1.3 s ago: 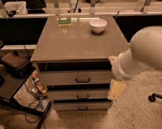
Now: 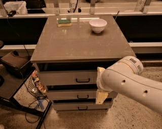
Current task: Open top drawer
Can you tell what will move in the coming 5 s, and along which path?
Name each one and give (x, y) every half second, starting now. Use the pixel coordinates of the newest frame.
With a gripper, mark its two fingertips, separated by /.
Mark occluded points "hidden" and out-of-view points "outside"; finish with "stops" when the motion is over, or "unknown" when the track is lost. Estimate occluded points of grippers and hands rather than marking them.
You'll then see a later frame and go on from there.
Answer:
grey top drawer with black handle: (83, 74) (83, 74) (83, 74) (83, 74) (83, 74) (83, 74) (83, 75) (83, 77) (83, 81) stops
robot gripper with yellow fingers: (98, 68)/(98, 103) (93, 71)/(95, 104) (88, 73)/(91, 105) (85, 75)/(88, 106) (81, 77)/(86, 108) (80, 79)/(84, 105) (82, 82)/(84, 94) (83, 86)/(83, 90) (84, 95)/(84, 98) (84, 96)/(84, 99) (84, 97)/(84, 100)

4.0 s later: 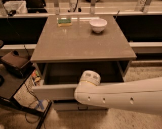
robot gripper with yellow fingers: (84, 95)/(84, 98) (84, 96)/(84, 99) (84, 97)/(84, 100) (84, 98)/(84, 101) (84, 99)/(84, 102) (85, 96)/(85, 99) (91, 82)/(91, 86) (98, 72)/(98, 75) (104, 70)/(104, 73) (106, 74)/(106, 76) (106, 77)/(106, 80)

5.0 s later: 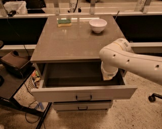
grey top drawer with black handle: (83, 83) (83, 83) (83, 85) (83, 87) (84, 88) (84, 88) (84, 89) (84, 90) (84, 94) (84, 97) (84, 97)
robot gripper with yellow fingers: (106, 77)/(106, 80) (110, 82)/(110, 85) (115, 88)/(116, 91) (121, 95)/(122, 98) (118, 91)/(119, 93) (114, 87)/(115, 90) (114, 91)/(115, 93) (116, 98)/(118, 101) (119, 105)/(120, 108) stops

